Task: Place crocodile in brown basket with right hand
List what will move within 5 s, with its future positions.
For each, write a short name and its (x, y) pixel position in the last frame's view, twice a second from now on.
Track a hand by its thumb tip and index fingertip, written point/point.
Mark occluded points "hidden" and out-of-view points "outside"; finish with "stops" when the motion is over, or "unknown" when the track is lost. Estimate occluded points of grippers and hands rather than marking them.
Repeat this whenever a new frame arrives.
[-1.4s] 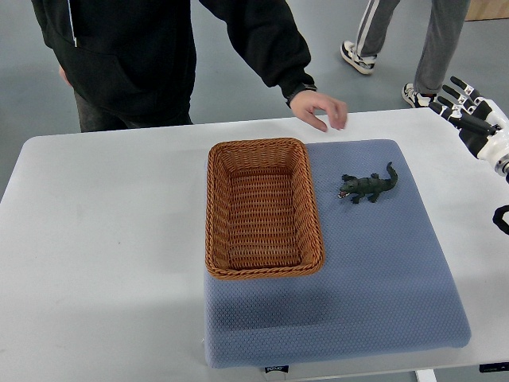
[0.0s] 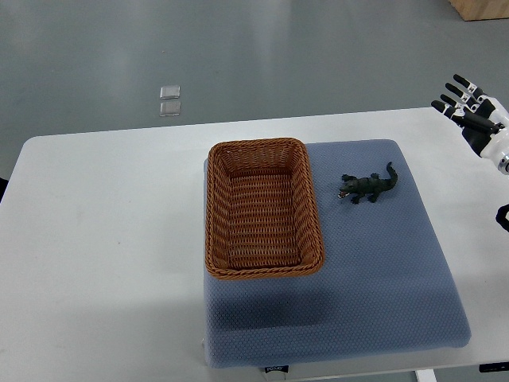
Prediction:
toy crocodile: (369, 185) (369, 185) (369, 185) (369, 185) (369, 185) (369, 185) (369, 185) (369, 185) (367, 188) (368, 182) (369, 169)
right robot hand: (433, 103)/(455, 76) (433, 103)/(455, 76) (430, 104)/(448, 70) (405, 133)/(407, 85) (394, 171)/(374, 126) (388, 191)/(358, 147) (384, 198)/(355, 158) (381, 201)/(353, 168) (380, 200)/(355, 175) (381, 193)/(362, 172) (382, 181)/(366, 158)

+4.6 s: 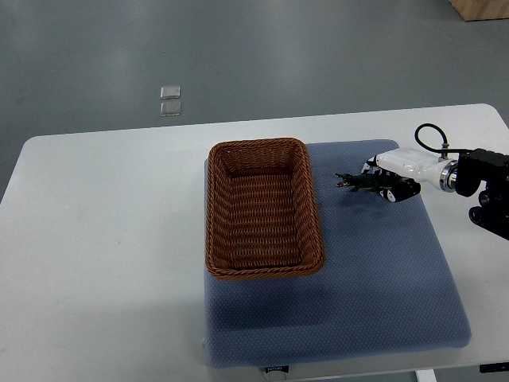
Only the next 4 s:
toy crocodile: (368, 181) (367, 161) (348, 136) (307, 123) (256, 160) (256, 175) (251, 182) (250, 186) (251, 186)
right robot hand: (381, 192)/(363, 171) (381, 173)/(366, 150) (362, 148)/(347, 121) (321, 135)/(303, 110) (275, 167)/(251, 145) (276, 180)/(247, 159) (282, 165)/(254, 116) (316, 125)/(316, 67) (353, 102)/(377, 59)

